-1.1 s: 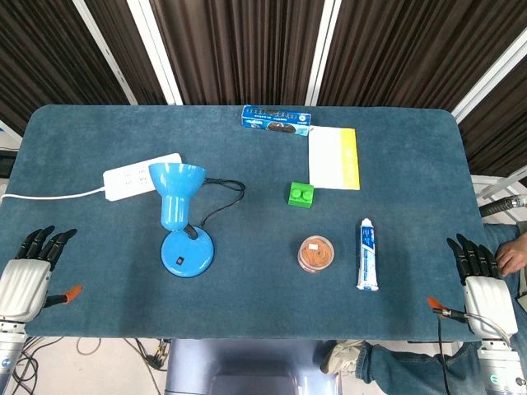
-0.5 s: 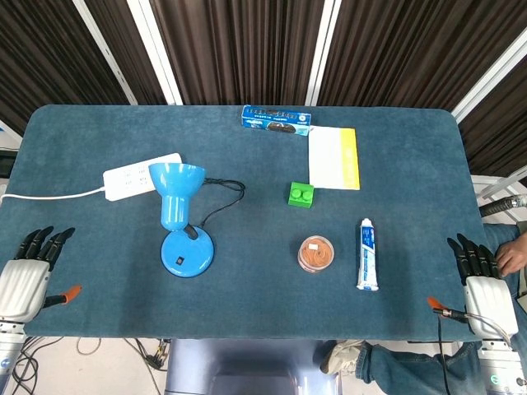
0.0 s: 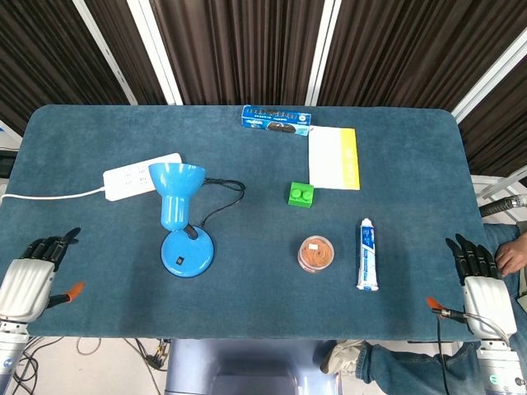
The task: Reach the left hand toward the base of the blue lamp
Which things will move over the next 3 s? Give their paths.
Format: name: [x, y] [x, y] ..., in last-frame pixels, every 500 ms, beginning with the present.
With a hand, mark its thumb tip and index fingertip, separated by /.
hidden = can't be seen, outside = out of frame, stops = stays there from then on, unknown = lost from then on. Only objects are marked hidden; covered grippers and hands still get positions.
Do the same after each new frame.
left robot hand: [83, 282]/[80, 229] [115, 279]/[128, 243] [143, 285]/[161, 254] [154, 286]/[173, 257] [161, 287]/[180, 258] stops

